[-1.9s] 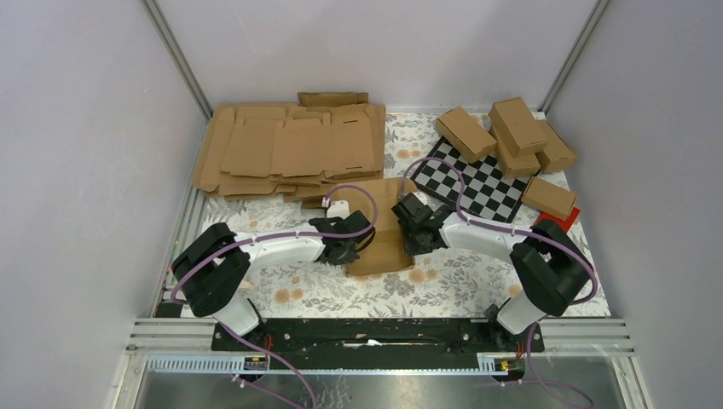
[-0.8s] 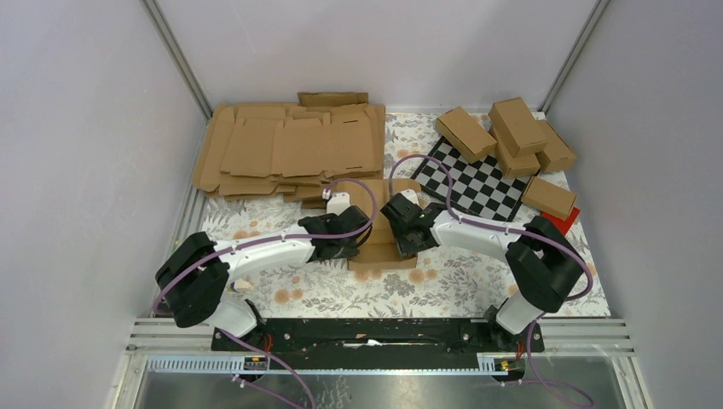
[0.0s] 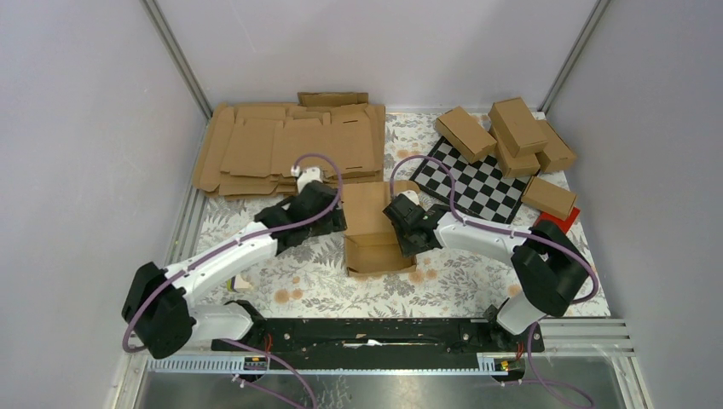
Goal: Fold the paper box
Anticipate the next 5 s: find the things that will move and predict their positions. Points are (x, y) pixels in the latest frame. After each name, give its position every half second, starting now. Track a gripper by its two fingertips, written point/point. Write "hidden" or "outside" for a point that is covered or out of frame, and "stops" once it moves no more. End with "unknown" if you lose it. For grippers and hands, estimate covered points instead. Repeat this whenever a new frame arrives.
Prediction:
brown cardboard box: (378, 229) (378, 229) (377, 228) (379, 224) (380, 224) (379, 217) (378, 208) (380, 211) (383, 215) (385, 225) (386, 227)
robot's left gripper: (320, 224)/(343, 220) (327, 215)/(348, 211) (341, 215)/(341, 215) (347, 210)/(347, 210) (348, 210)/(348, 210) (347, 211)/(348, 211) (340, 205)/(347, 205) (344, 202)/(344, 202) (350, 211)/(350, 211) (351, 220)/(351, 220) (351, 226)/(351, 226)
robot's right gripper: (407, 251)/(416, 248) (407, 249)/(416, 247) (405, 249)/(415, 246) (409, 219)/(435, 216) (409, 203)/(426, 203) (412, 201)/(412, 201) (409, 184)/(409, 184) (411, 187)/(411, 187) (417, 191)/(417, 191) (419, 204)/(419, 204) (418, 210)/(418, 210)

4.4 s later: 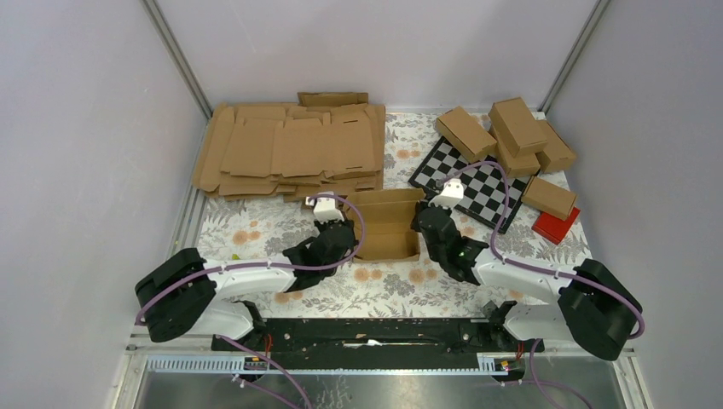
brown cardboard box: (385, 225) (386, 227) (389, 230) (392, 232) (389, 235) (389, 238) (389, 244) (389, 242) (386, 241) (384, 241) (388, 248)
robot's left gripper: (351, 220)/(351, 220) (350, 224)/(350, 224) (343, 228)/(355, 227) (326, 232)/(355, 231) (348, 205)/(378, 213) (373, 222)/(396, 238) (377, 229)/(399, 250) (381, 229)/(403, 250) (380, 236)/(399, 254) (381, 236)/(391, 246) (384, 241)/(394, 249)
robot's right gripper: (419, 204)/(419, 204) (418, 208)/(418, 208) (419, 213)/(419, 213) (420, 216)/(420, 216) (416, 217)/(416, 217) (414, 217)/(414, 217) (412, 217)/(412, 217) (412, 217)/(412, 217) (412, 218)/(413, 218) (408, 222)/(434, 218) (412, 247)/(432, 248)

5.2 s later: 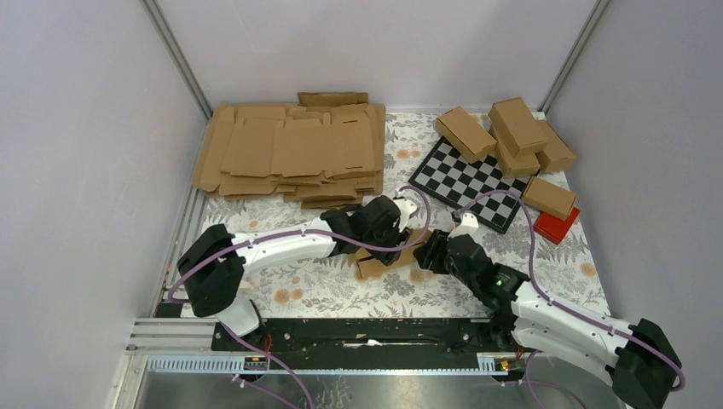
brown cardboard box: (390, 251) (385, 258) (386, 268) (388, 267) (389, 266) (390, 264) (388, 262) (397, 248) (401, 245) stops
robot's left gripper: (387, 247)/(398, 256) (386, 251)/(404, 267) (388, 260)/(411, 279) (358, 233)/(386, 241) (311, 267)/(338, 260) (330, 270)/(347, 265) (340, 260)/(350, 257) (367, 220)/(379, 216) (342, 218)/(366, 215) (321, 263)/(345, 259) (328, 269)/(349, 263)
robot's right gripper: (415, 251)/(427, 253) (409, 255)/(419, 258) (423, 254)/(446, 258) (418, 240)/(446, 238) (406, 241)/(431, 240) (401, 246)/(421, 244) (405, 253)/(420, 253) (408, 267)/(428, 269) (410, 240)/(438, 239) (396, 237)/(419, 234) (409, 230)/(428, 229)

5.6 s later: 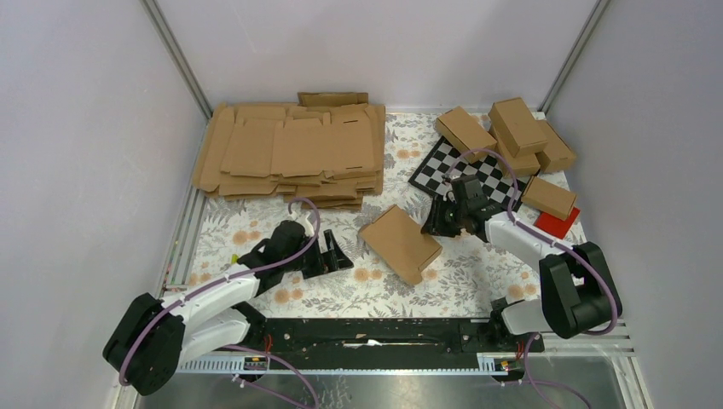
brown cardboard box: (400, 243) (406, 237) (425, 223) (426, 223) (423, 225) (415, 232) (414, 233) (415, 234) (416, 234) (413, 236) (406, 239)
robot's left gripper: (331, 269)/(352, 264) (334, 270)/(354, 264) (344, 267)/(364, 260) (374, 253)/(389, 249) (399, 230)/(412, 230) (392, 255)/(405, 256) (393, 252)/(406, 253) (392, 247)/(406, 248) (392, 246)/(406, 248) (389, 246)/(403, 247) (347, 221)/(367, 223)
robot's right gripper: (423, 230)/(429, 231) (430, 226)/(431, 227) (432, 239)/(433, 239) (431, 239)/(432, 239) (427, 240)/(429, 240) (429, 238)/(434, 239) (426, 225)/(449, 227) (407, 233)/(432, 232) (404, 247)/(430, 242) (412, 248)/(430, 243) (402, 255)/(415, 247)

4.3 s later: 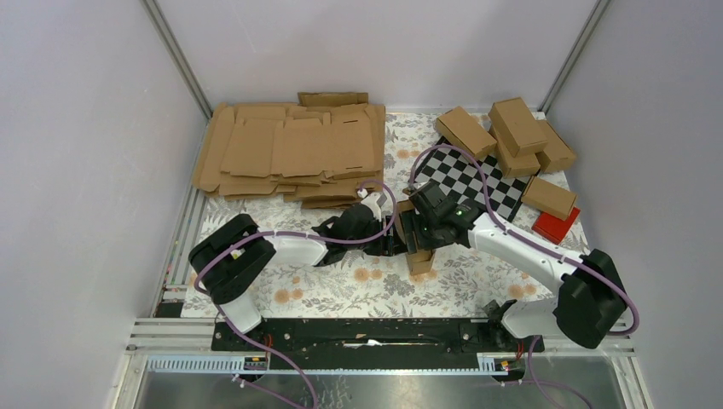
brown cardboard box: (416, 235) (408, 238) (401, 240) (394, 243) (395, 241) (403, 244) (405, 245) (408, 247) (411, 248) (416, 252) (417, 252)
robot's left gripper: (392, 247)/(406, 248) (366, 229)/(381, 229) (337, 206)/(361, 211) (359, 193)/(376, 201) (375, 201)/(375, 201) (375, 214)/(375, 214) (376, 219)/(376, 219) (375, 226)/(375, 226) (376, 231)/(376, 231) (386, 230)/(386, 230) (384, 234)/(384, 234)
robot's right gripper: (408, 249)/(430, 243) (407, 251)/(422, 244) (398, 259)/(410, 251) (398, 261)/(409, 252) (396, 256)/(408, 247) (398, 254)/(419, 240) (396, 256)/(418, 240) (399, 255)/(420, 240) (398, 255)/(422, 239) stops

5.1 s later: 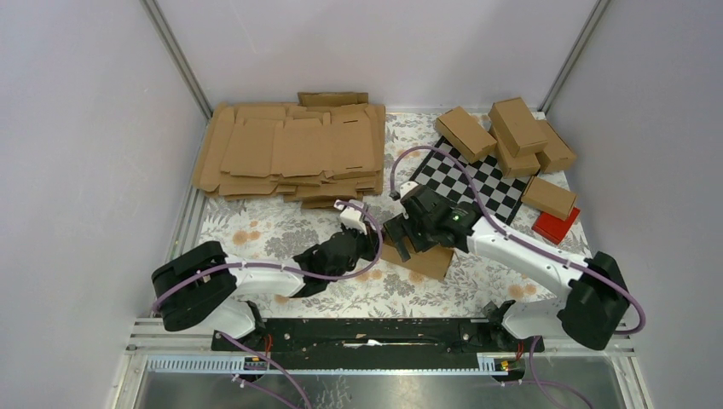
robot's right gripper: (400, 251)/(427, 234) (427, 249)/(452, 242) (451, 249)/(462, 249) (452, 246)/(452, 247) (451, 252)/(451, 252) (448, 256)/(448, 256) (451, 258)/(451, 258) (453, 258)/(453, 258) (455, 259)/(455, 259) stops

